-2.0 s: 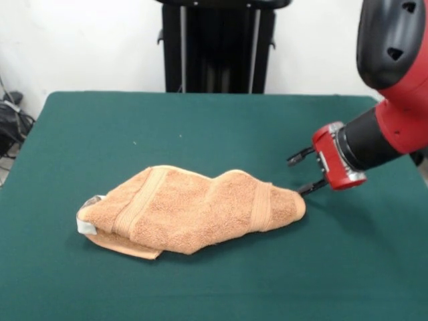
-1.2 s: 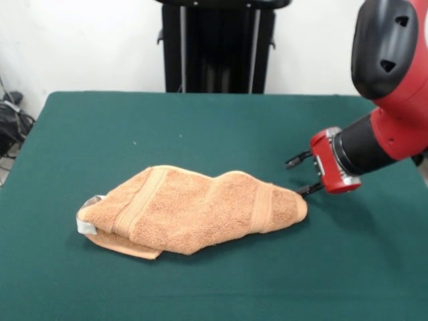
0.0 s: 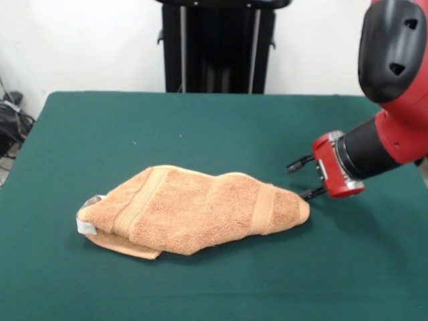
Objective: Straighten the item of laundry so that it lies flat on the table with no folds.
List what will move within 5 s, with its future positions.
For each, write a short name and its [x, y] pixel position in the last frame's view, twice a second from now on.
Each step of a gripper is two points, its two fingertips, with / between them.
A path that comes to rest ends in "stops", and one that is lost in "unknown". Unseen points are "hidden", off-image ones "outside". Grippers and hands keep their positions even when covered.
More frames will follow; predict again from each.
gripper: [296, 198]/[288, 176] [299, 199]/[291, 177] [308, 201]/[299, 179] [320, 204]/[310, 182] [322, 206]/[312, 184] [321, 206]/[311, 184] [316, 207]/[306, 185] [310, 208]/[301, 186] [309, 208]/[300, 186] [307, 204]/[301, 191] [302, 202]/[302, 202]

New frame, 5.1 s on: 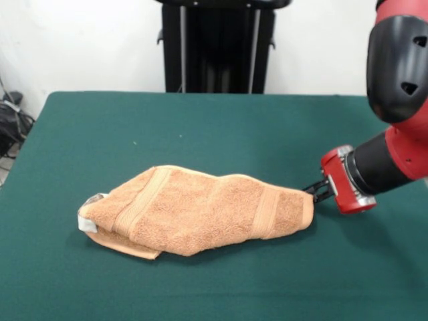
gripper: [302, 202]/[302, 202] [301, 202]/[301, 202] [302, 204]/[294, 183] [303, 209]/[294, 187] [303, 209]/[294, 187] [302, 213]/[293, 191] [301, 219]/[292, 196] [302, 222]/[293, 200] stops

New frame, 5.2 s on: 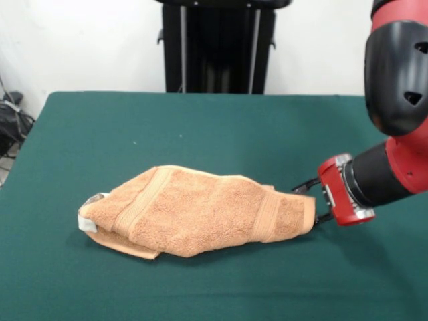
gripper: [302, 223]/[293, 200] [302, 223]/[294, 200] [303, 223]/[294, 200] [303, 223]/[294, 200] [305, 222]/[296, 199] [311, 221]/[301, 198] [317, 218]/[306, 194] [312, 210]/[302, 185] stops

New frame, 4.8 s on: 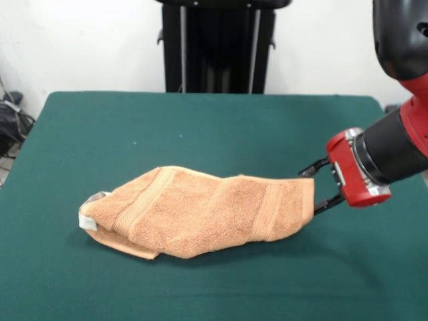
gripper: [310, 208]/[300, 184] [310, 208]/[300, 184] [313, 209]/[303, 185] [321, 210]/[311, 186] [326, 209]/[315, 185] [321, 206]/[311, 182] [312, 201]/[303, 178] [308, 204]/[299, 182] [311, 200]/[303, 177] stops

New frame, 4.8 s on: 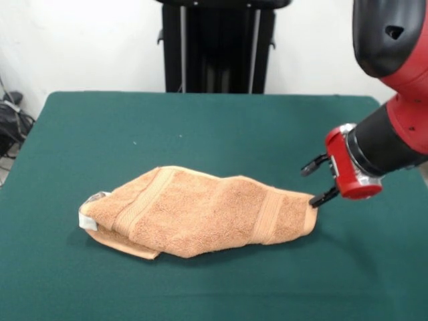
gripper: [309, 201]/[302, 179] [318, 201]/[310, 178] [316, 200]/[308, 178] [312, 200]/[304, 177] [306, 200]/[298, 177] [304, 202]/[296, 180] [309, 212]/[301, 190] [309, 213]/[300, 191] [310, 213]/[301, 190] [310, 214]/[302, 191] [318, 222]/[309, 199]

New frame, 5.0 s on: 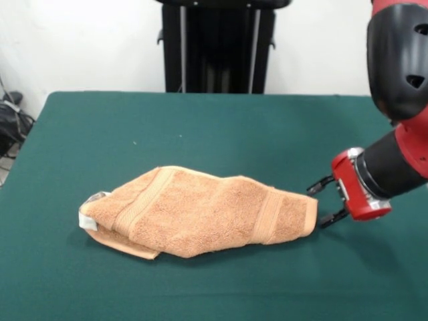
gripper: [318, 222]/[309, 199] [321, 223]/[311, 201] [317, 217]/[308, 195] [314, 214]/[305, 191] [313, 213]/[305, 190] [313, 213]/[304, 190] [308, 206]/[305, 196] [301, 199]/[301, 199] [302, 201]/[300, 198] [305, 211]/[297, 188] [305, 211]/[296, 188]

